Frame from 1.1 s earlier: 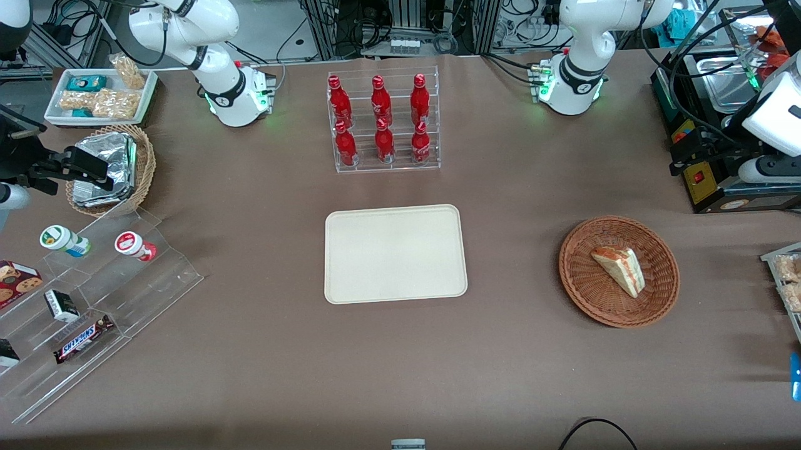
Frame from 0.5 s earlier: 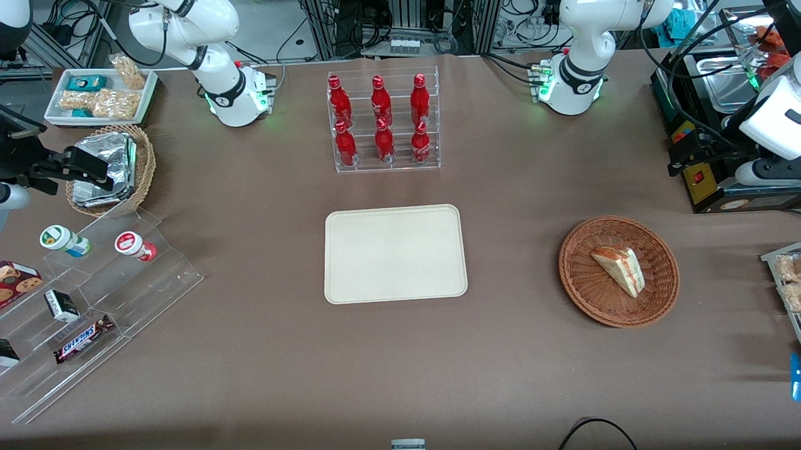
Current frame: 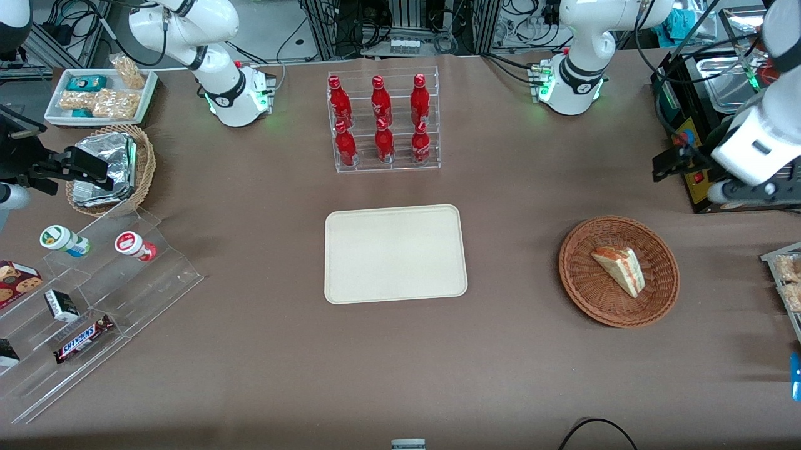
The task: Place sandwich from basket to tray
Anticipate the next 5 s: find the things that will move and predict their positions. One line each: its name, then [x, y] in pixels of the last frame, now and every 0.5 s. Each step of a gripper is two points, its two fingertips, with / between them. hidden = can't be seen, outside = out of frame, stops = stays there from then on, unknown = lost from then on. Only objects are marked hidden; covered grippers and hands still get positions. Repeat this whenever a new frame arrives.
wrapped triangular sandwich: [621, 269] [621, 269] [621, 269] [594, 268] [559, 267] [523, 265] [440, 256] [399, 255] [393, 252] stops
gripper: [655, 178]/[705, 178] [636, 233]/[676, 230] [627, 259]/[651, 238] [615, 275]/[629, 252] [603, 250]/[610, 245] [531, 246]/[537, 245] [437, 237]/[443, 236] [397, 241]/[403, 241] [389, 239]/[396, 238] [376, 238]/[405, 234] [426, 230]/[464, 220]

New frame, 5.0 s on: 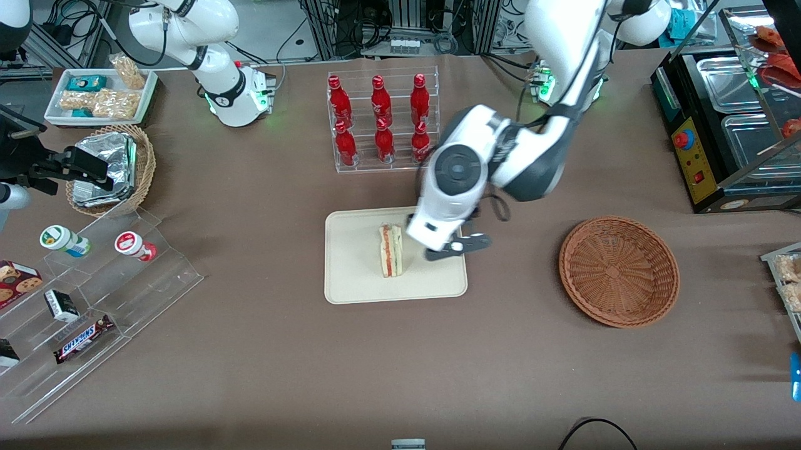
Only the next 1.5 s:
gripper: [421, 229]/[458, 220] [499, 234]/[539, 226] [572, 207]/[618, 202] [622, 189]/[673, 186]

